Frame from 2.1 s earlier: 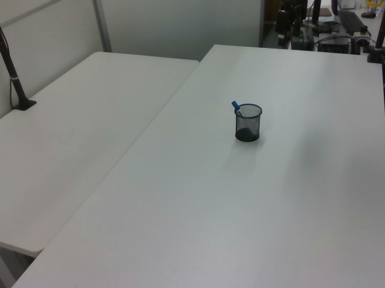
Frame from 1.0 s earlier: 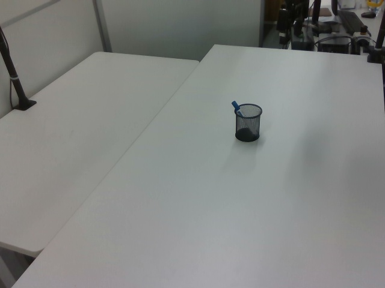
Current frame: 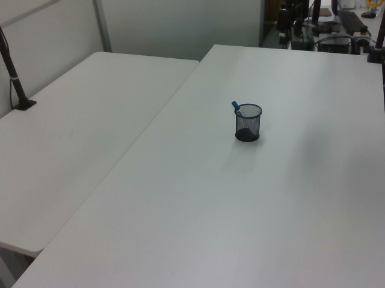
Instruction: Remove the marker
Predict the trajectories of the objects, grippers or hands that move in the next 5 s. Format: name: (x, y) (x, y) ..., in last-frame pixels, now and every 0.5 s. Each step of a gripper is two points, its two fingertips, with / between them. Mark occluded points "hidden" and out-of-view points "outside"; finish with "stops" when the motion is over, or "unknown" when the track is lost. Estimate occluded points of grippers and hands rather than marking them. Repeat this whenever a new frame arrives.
gripper: (297, 35)/(283, 44) (297, 35)/(283, 44) (295, 38)/(282, 48) (284, 63)/(273, 73) (274, 90)/(265, 103) (254, 95)/(244, 107) (246, 102)/(236, 114) (239, 103)/(233, 110) (238, 105)/(232, 111) (235, 101)/(232, 104) (236, 84)/(233, 86)

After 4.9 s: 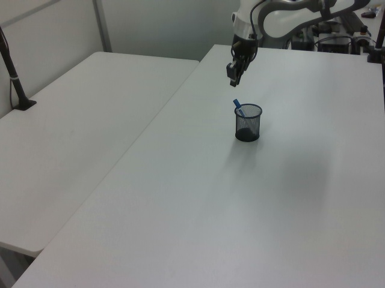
blue and white marker: (245, 118) (245, 118) (245, 118) (245, 114) (246, 101) (246, 86) (260, 85) (279, 100) (289, 120) (290, 144) (289, 155)
gripper: (236, 84)/(233, 86) (236, 100)/(232, 104) (235, 105)/(233, 107) (235, 102)/(233, 105) (235, 86)/(232, 88) (235, 67)/(233, 68) (252, 66)/(249, 67) (268, 85)/(267, 87) (272, 113)/(271, 115) (271, 138)/(271, 141) (269, 152)/(269, 155)

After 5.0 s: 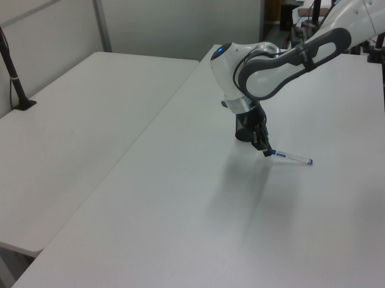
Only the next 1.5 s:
gripper: (269, 152)/(269, 156) (267, 157)/(267, 164) (262, 135)/(258, 151) (263, 84)/(256, 97)

